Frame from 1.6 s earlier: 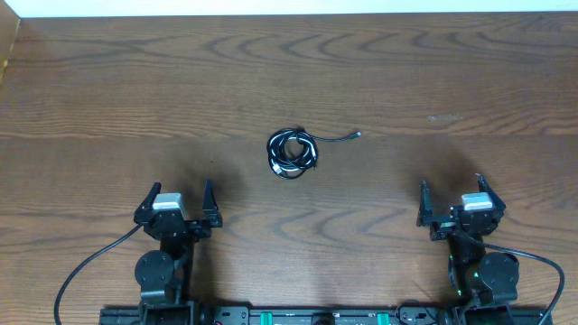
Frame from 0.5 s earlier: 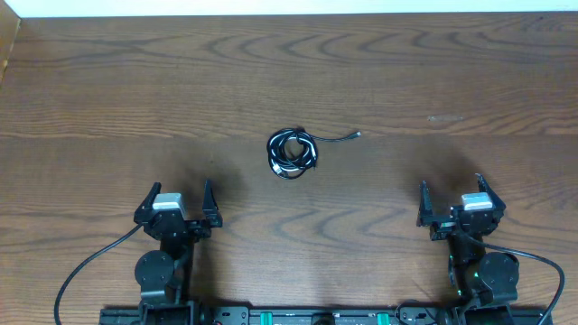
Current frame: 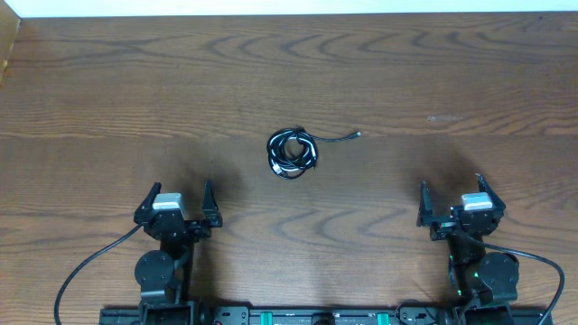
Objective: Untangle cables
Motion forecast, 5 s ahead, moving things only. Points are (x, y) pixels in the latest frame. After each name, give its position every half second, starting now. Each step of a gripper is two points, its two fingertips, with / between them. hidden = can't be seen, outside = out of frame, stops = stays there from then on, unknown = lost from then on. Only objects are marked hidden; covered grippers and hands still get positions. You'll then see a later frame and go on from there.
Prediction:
robot's left gripper: (163, 184)/(210, 182) (163, 184)/(210, 182) (163, 184)/(210, 182) (163, 184)/(210, 182) (163, 184)/(210, 182) (163, 184)/(210, 182) (165, 183)/(212, 183) (166, 195)/(215, 197) (188, 173)/(233, 178) (229, 167)/(241, 166) (234, 170)/(236, 170)

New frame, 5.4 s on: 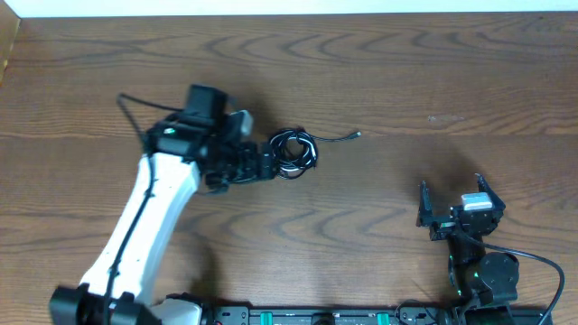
coiled black cable: (296, 151) (296, 151) (296, 151) (296, 151) (296, 151) (298, 151) (313, 166) (323, 189) stops
coiled white cable: (292, 152) (292, 152) (292, 152) (292, 152) (292, 152) (294, 152) (310, 166) (321, 184) (315, 183) stops
robot's left gripper: (241, 175)/(279, 170) (271, 177)/(299, 175) (286, 174)/(287, 174) (289, 157)/(290, 157) (270, 171)/(296, 171) (283, 157)/(306, 158) (315, 176)/(317, 176) (287, 181)/(302, 190) (305, 172)/(321, 184) (330, 184)/(341, 195) (332, 180)/(338, 185)

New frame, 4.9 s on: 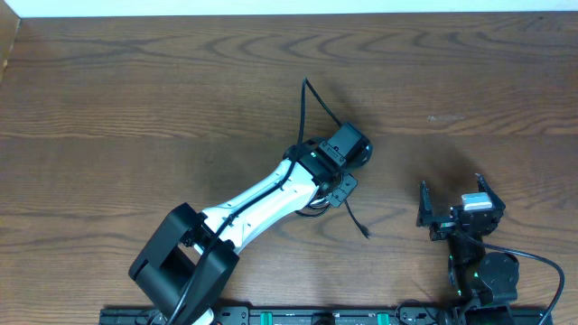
coiled black cable: (320, 189) (320, 189) (322, 183) (322, 185) (322, 185) (325, 190) (328, 199) stops
coiled white cable: (315, 183) (315, 183) (319, 181) (318, 183) (319, 183) (322, 187) (323, 194) stops
robot's left gripper: (333, 179)/(339, 185) (331, 180)/(338, 185) (327, 178)/(332, 182) (325, 178)/(334, 186) (326, 178)/(336, 186) (335, 185)/(336, 186) (346, 181)/(348, 182) (334, 192)/(342, 198) (328, 200)/(340, 208) (317, 188)/(346, 204) (311, 185)/(348, 204)

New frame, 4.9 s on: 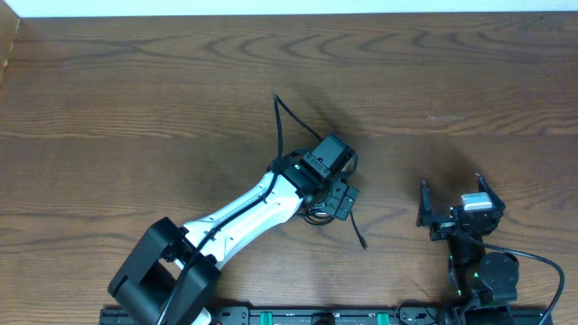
robot's left gripper: (311, 185)/(348, 204) (311, 185)/(348, 204) (311, 185)/(348, 204) (311, 185)/(348, 204) (311, 185)/(348, 204) (311, 185)/(348, 204) (311, 185)/(348, 204) (311, 185)/(348, 204) (311, 185)/(348, 204) (310, 183)/(347, 202) (319, 174)/(352, 191)

